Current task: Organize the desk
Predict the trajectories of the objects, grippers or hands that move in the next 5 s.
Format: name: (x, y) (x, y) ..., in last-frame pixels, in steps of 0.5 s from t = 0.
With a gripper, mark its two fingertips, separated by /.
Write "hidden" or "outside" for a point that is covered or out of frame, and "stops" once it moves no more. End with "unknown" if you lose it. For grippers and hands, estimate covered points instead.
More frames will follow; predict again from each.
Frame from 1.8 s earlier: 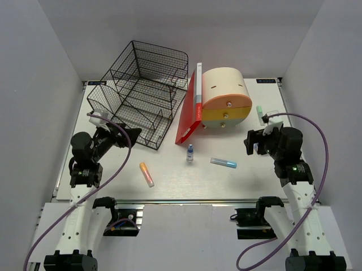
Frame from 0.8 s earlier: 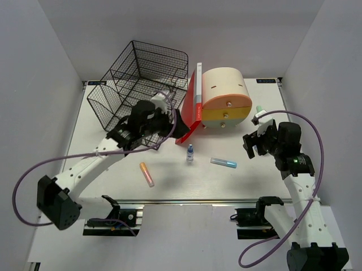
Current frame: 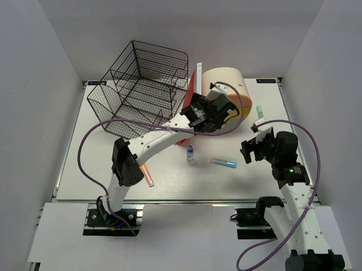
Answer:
red folder: (190, 105) (190, 105) (190, 105) (189, 104) (190, 99) (190, 86) (184, 54) (199, 55) (214, 62) (223, 66) (201, 58)
robot's left gripper: (191, 111)/(211, 117) (189, 111)/(204, 116) (188, 109)/(197, 112) (189, 111)/(193, 112) (188, 107)/(191, 108) (185, 96)/(187, 97) (169, 80)/(173, 80) (173, 88)/(176, 89) (177, 95)/(179, 97) (177, 100)/(178, 102) (167, 94)/(169, 95)
robot's right gripper: (241, 149)/(257, 140) (241, 149)/(257, 140) (241, 149)/(257, 140) (241, 149)/(257, 140) (241, 149)/(257, 140) (241, 149)/(257, 140) (236, 150)/(251, 140) (226, 117)/(234, 104) (228, 118)/(232, 102) (232, 109)/(235, 91) (239, 83)/(245, 69)

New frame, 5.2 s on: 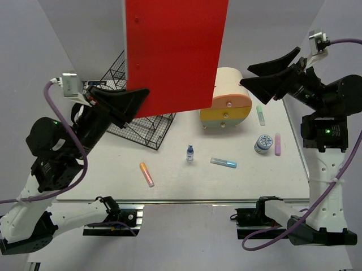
red folder: (175, 49) (184, 47) (202, 54) (223, 60) (234, 63) (235, 60) (226, 54) (191, 57) (143, 68) (131, 75) (126, 91)
robot's left gripper: (147, 87)/(149, 88) (154, 85)/(156, 85) (166, 92)/(168, 93) (184, 99)/(185, 101) (183, 100)/(184, 102) (179, 96)/(181, 98) (147, 97)/(164, 99) (124, 120)/(143, 116) (109, 141)/(126, 133) (102, 150)/(118, 139) (100, 151)/(116, 140)
robot's right gripper: (241, 77)/(248, 66) (237, 83)/(241, 71) (237, 87)/(240, 74) (236, 86)/(240, 73) (239, 89)/(239, 84) (239, 89)/(239, 89) (237, 82)/(237, 82) (199, 77)/(199, 77) (157, 83)/(157, 83) (144, 88)/(144, 88) (141, 101)/(141, 101)

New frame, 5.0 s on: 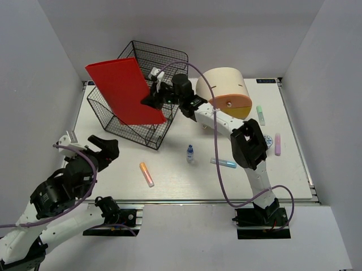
red folder: (126, 92) (117, 91) (114, 88) (115, 94) (116, 95) (116, 96) (115, 97) (114, 99) (116, 102) (119, 108) (119, 108)
robot's left gripper: (100, 151)/(116, 140) (96, 154)/(111, 142) (97, 155)/(112, 144) (99, 154)/(114, 143) (103, 153)/(118, 142) (105, 152)/(120, 141) (106, 152)/(121, 142) (106, 153)/(121, 142) (107, 153)/(121, 143) (110, 153)/(125, 143) (124, 153)/(140, 145)
robot's right gripper: (140, 102)/(140, 102) (135, 101)/(135, 101) (131, 100)/(131, 100) (131, 104)/(131, 104) (133, 106)/(133, 106) (132, 107)/(132, 107) (131, 107)/(131, 107) (131, 108)/(131, 108) (131, 115)/(131, 107) (135, 117)/(134, 101) (147, 101)/(149, 85)

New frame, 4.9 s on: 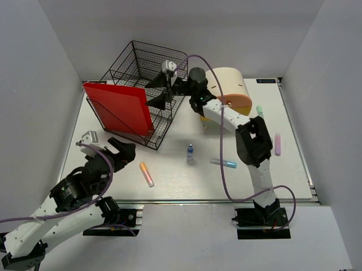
orange drawer with knob: (227, 102) (227, 102) (227, 102) (227, 102) (227, 102) (227, 102) (228, 106) (229, 110) stops
robot's left gripper: (118, 153)/(134, 144) (145, 150)/(152, 148) (144, 158)/(159, 154) (143, 158)/(158, 154) (142, 160)/(156, 156) (141, 160)/(155, 156) (140, 160)/(154, 156) (141, 161)/(155, 157) (139, 164)/(154, 159) (158, 161)/(164, 161) (179, 148)/(193, 157)
robot's right gripper: (144, 103)/(145, 87) (187, 81)/(187, 81) (218, 117)/(227, 113) (223, 112)/(233, 111) (223, 107)/(232, 107) (224, 105)/(231, 105) (228, 111)/(232, 111) (228, 119)/(234, 119) (221, 123)/(237, 120) (229, 136)/(229, 136) (233, 141)/(233, 141)

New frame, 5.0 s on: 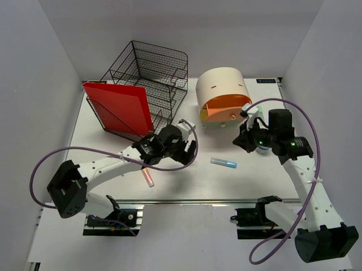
blue and white round jar: (264, 144) (264, 144) (264, 144) (264, 144) (264, 144) (264, 144) (264, 144) (267, 136) (267, 97) (243, 90) (230, 96)
robot's left gripper: (179, 148)/(193, 157) (183, 145)/(197, 156) (185, 147)/(197, 156) (185, 145)/(199, 156) (170, 130)/(188, 136) (152, 143)/(170, 147) (150, 147)/(167, 150) stops
robot's right gripper: (233, 141)/(233, 141) (234, 141)/(234, 141) (237, 143)/(237, 143) (238, 144)/(249, 138) (252, 148)/(270, 144) (259, 145)/(276, 143) (260, 143)/(273, 141) (264, 138)/(278, 135) (266, 96)/(280, 91) (242, 90)/(253, 84) (229, 96)/(239, 89)

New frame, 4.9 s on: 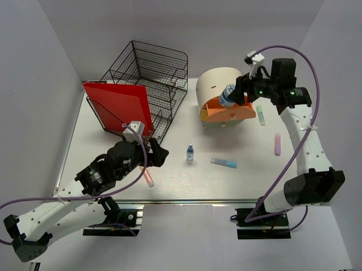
orange drawer with knob: (229, 110) (229, 111) (229, 111) (229, 111) (229, 111) (229, 111) (229, 110) (228, 106) (227, 102) stops
blue and white round jar: (230, 95) (231, 98) (231, 100) (232, 103) (232, 104) hidden hidden hidden hidden hidden hidden
robot's left gripper: (150, 149)/(167, 151) (149, 148)/(167, 151) (149, 148)/(166, 151) (149, 148)/(166, 151) (148, 147)/(166, 149) (147, 146)/(165, 149) (150, 146)/(167, 149) (164, 144)/(181, 146) (176, 140)/(191, 142) (195, 137)/(209, 137) (168, 134)/(181, 135)
robot's right gripper: (229, 96)/(239, 89) (229, 100)/(240, 93) (226, 103)/(237, 95) (226, 102)/(240, 94) (232, 93)/(232, 93) (235, 128)/(235, 128) (237, 113)/(237, 113) (235, 106)/(235, 106) (233, 100)/(233, 100) (233, 116)/(244, 106) (226, 126)/(228, 125)

